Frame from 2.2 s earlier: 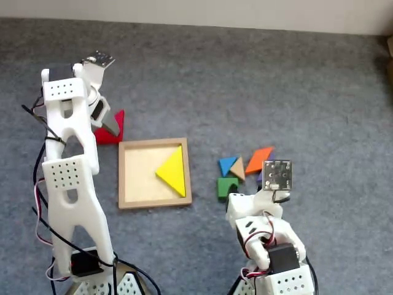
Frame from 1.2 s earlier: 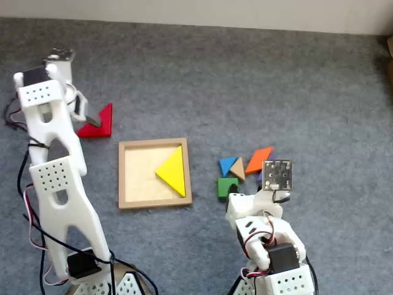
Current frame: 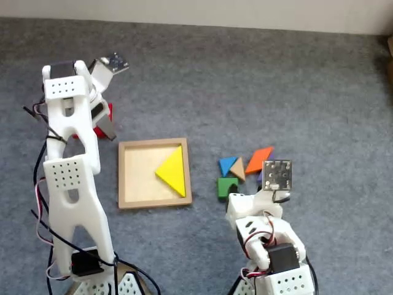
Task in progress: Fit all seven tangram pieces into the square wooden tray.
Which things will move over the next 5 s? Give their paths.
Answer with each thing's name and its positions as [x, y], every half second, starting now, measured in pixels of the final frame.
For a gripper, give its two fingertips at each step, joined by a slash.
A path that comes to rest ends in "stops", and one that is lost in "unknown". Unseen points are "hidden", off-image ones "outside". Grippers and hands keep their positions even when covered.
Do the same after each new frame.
large red triangle: [99, 125] [101, 127] [101, 127] [101, 127] [101, 130] [101, 130] [100, 128] [100, 125] [99, 125] [100, 129] [96, 133]

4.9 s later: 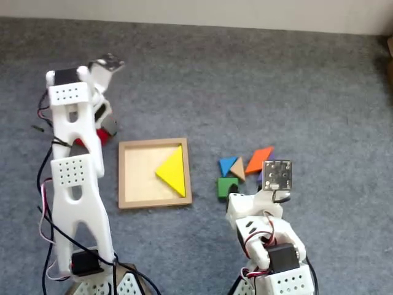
large red triangle: [97, 133] [93, 133] [91, 133] [86, 139] [88, 139] [105, 141] [125, 145] [146, 152] [155, 163] stops
large yellow triangle: [174, 171] [174, 171] [174, 171] [174, 171] [174, 171] [174, 171] [174, 171] [174, 171] [178, 178] stops
left gripper: [114, 134]/[94, 123] [99, 133]/[81, 122] [101, 143]/[82, 127] [101, 146]/[83, 131] [102, 143]/[88, 131] [121, 145]/[107, 133] [139, 149]/[126, 137] [160, 155]/[146, 144] [169, 167]/[154, 155] [160, 150]/[145, 139] [152, 133]/[136, 124]

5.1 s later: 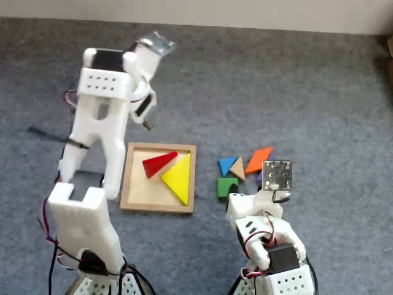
left gripper: [150, 129]/[134, 120] [145, 158]/[133, 149] [140, 162]/[132, 153] [138, 159]/[130, 152] [140, 160]/[132, 154] [148, 166]/[141, 160] [161, 170]/[154, 164] [138, 163]/[130, 160] [93, 183]/[86, 183] [96, 188]/[89, 188] [96, 189]/[89, 189]
right gripper: [233, 186]/[260, 187] [233, 186]/[260, 187] [233, 186]/[260, 187] [233, 186]/[260, 187] [233, 186]/[260, 187] [233, 186]/[260, 187] [233, 186]/[260, 187] [242, 189]/[265, 192] [247, 177]/[274, 183] [221, 185]/[249, 187] [213, 189]/[239, 187]

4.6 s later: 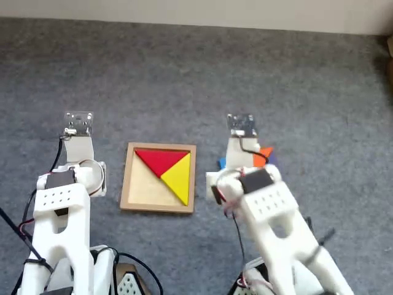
green square: hidden hidden [227, 187] hidden hidden hidden [159, 191] [158, 189] hidden hidden [158, 189]
left gripper: [96, 189]/[89, 189] [97, 189]/[89, 189] [97, 190]/[90, 190] [97, 190]/[90, 190] [87, 192]/[79, 193] [81, 192]/[73, 194] stops
right gripper: [216, 186]/[244, 187] [214, 188]/[239, 187] [216, 186]/[238, 186] [209, 189]/[230, 184] [168, 195]/[186, 184] [151, 198]/[167, 184] [151, 198]/[167, 184] [149, 196]/[166, 182] [147, 199]/[167, 183] [146, 198]/[167, 181] [160, 190]/[183, 176]

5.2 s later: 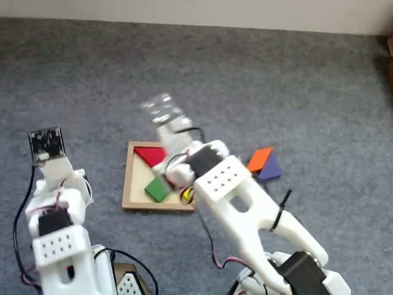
small blue triangle: [227, 163] [226, 163] [226, 164] [226, 164] [226, 164] [225, 166] [225, 169] stops
small tan triangle: hidden hidden hidden [238, 169] [239, 170] [239, 170] [239, 170] [240, 177] [241, 190] [243, 203] hidden
left gripper: [82, 191]/[75, 193] [97, 194]/[89, 195] [111, 196]/[103, 196] [123, 202]/[115, 201] [124, 216]/[117, 214] stops
right gripper: [170, 186]/[194, 173] [191, 176]/[215, 168] [213, 166]/[235, 163] [229, 159]/[251, 160] [227, 165]/[247, 164] [224, 168]/[243, 165] [222, 171]/[240, 167] [225, 177]/[242, 173] [230, 186]/[247, 183] [235, 195]/[251, 192] [234, 205]/[252, 201]

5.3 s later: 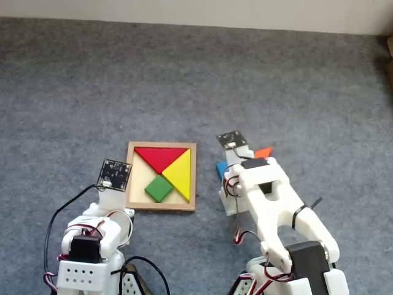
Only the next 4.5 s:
small tan triangle: hidden hidden hidden hidden hidden hidden hidden [231, 183] hidden [234, 192]
right gripper: [233, 212]/[251, 207] [235, 210]/[252, 206] [233, 210]/[251, 205] [229, 205]/[245, 199] [227, 203]/[242, 196] [224, 202]/[240, 194] [221, 199]/[237, 190] [217, 190]/[232, 181] [219, 198]/[235, 189] [220, 198]/[235, 189]

